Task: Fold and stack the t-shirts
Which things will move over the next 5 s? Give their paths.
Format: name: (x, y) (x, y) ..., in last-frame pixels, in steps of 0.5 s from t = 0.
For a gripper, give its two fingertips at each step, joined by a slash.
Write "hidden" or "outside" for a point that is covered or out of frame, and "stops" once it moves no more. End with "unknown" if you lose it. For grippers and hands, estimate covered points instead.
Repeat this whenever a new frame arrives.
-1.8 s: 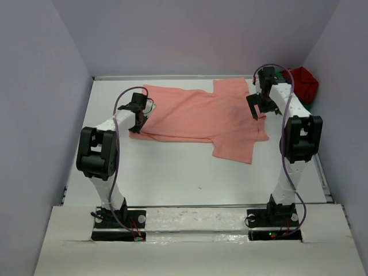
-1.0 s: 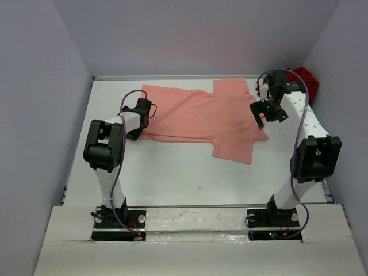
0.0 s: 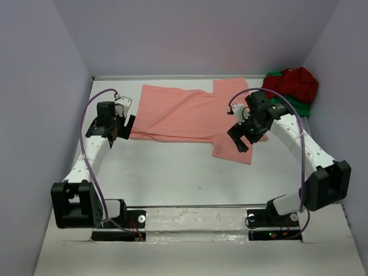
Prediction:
robot's left gripper: (107, 124)/(126, 131) (103, 133)/(122, 139) (98, 133)/(118, 137) (98, 133)/(118, 138) (98, 134)/(118, 138) (99, 134)/(118, 138) (100, 134)/(119, 138) (101, 134)/(120, 139) (102, 135)/(121, 140) stops
robot's right gripper: (239, 151)/(252, 138) (245, 166)/(253, 149) (238, 166)/(241, 148) (231, 170)/(234, 153) (230, 168)/(233, 153) (232, 157)/(234, 144) (234, 150)/(234, 148) (233, 148)/(233, 148) (232, 133)/(232, 133) (231, 129)/(231, 129) (232, 117)/(232, 117)

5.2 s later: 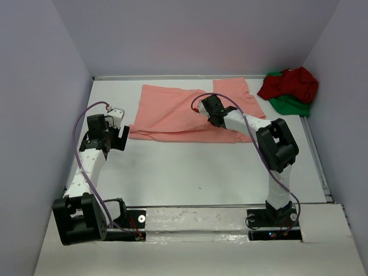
robot's left gripper: (103, 136)/(122, 142) (104, 137)/(122, 142) (104, 137)/(123, 142) (104, 137)/(123, 142) (105, 137)/(123, 143) (113, 140)/(130, 146) (121, 138)/(133, 142) (123, 138)/(135, 142) (123, 136)/(135, 140) (130, 137)/(137, 140) (133, 137)/(137, 138)
robot's right gripper: (231, 115)/(231, 115) (229, 112)/(229, 112) (228, 116)/(234, 101) (227, 106)/(233, 91) (230, 100)/(237, 84) (234, 100)/(248, 85) (244, 117)/(244, 117) (235, 130)/(235, 130) (229, 133)/(229, 133) stops

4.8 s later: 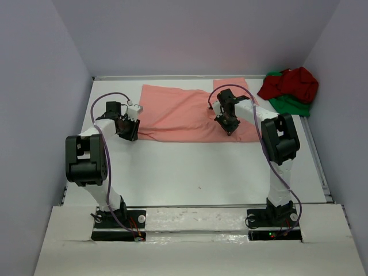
robot's left gripper: (133, 136)/(138, 138) (131, 136)/(135, 137) (133, 137)/(135, 138) (134, 137)/(134, 137) (133, 136)/(133, 136) (130, 135)/(130, 135) (127, 137)/(127, 137) (125, 138)/(125, 138) (125, 141)/(125, 141) (116, 140)/(119, 142) (118, 126)/(122, 127)

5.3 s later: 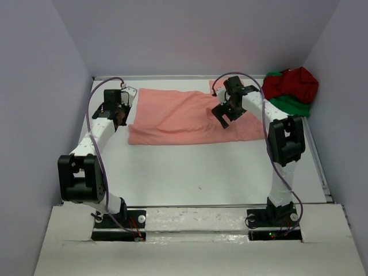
robot's left gripper: (119, 117)/(123, 119) (122, 118)/(125, 119) (130, 100)/(133, 101) (137, 99)/(139, 100) (137, 101)/(139, 101) stops
robot's right gripper: (225, 127)/(238, 116) (253, 92)/(256, 91) (250, 87)/(257, 84) (253, 96)/(257, 95) (247, 96)/(254, 94) (250, 92)/(256, 91) (243, 88)/(249, 86) (241, 89)/(247, 87) (242, 94)/(247, 92) (245, 95)/(245, 95) (246, 96)/(246, 96)

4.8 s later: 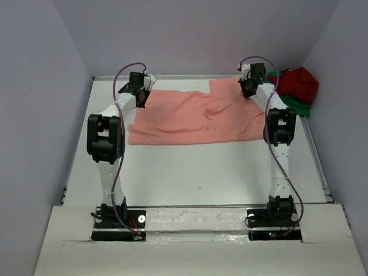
robot's left gripper: (140, 103)/(140, 103) (133, 95)/(135, 96) (137, 90)/(145, 92) (137, 90)/(146, 91) (137, 90)/(147, 91) (142, 91)/(143, 91) (142, 91)/(142, 91) (141, 91)/(141, 91) (138, 84)/(138, 84) (137, 84)/(137, 84) (137, 88)/(137, 88)
robot's right gripper: (245, 95)/(245, 95) (246, 96)/(246, 96) (246, 96)/(246, 96) (246, 96)/(246, 96) (246, 96)/(246, 96) (246, 96)/(246, 96) (246, 96)/(246, 96) (247, 96)/(247, 96) (249, 98)/(249, 98) (252, 91)/(252, 91) (252, 101)/(252, 101)

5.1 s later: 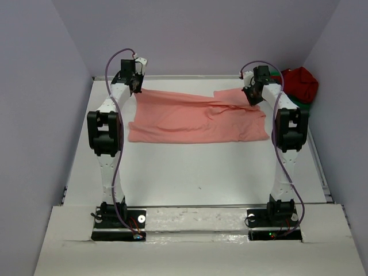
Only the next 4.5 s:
pink t-shirt: (199, 117) (200, 119) (200, 119) (200, 121) (200, 122) stops
robot's left gripper: (137, 88)/(137, 88) (137, 98)/(137, 98) (135, 95)/(135, 95) (135, 99)/(135, 99) (134, 108)/(134, 108) (131, 113)/(131, 113) (134, 119)/(134, 119) (134, 119)/(134, 119) (132, 120)/(133, 120) (123, 118)/(128, 122)
robot's right gripper: (252, 104)/(252, 104) (254, 103)/(254, 103) (255, 101)/(255, 101) (255, 105)/(255, 105) (255, 112)/(255, 112) (253, 117)/(253, 117) (251, 123)/(251, 123) (251, 123)/(252, 122) (249, 126)/(256, 121) (250, 126)/(258, 120)

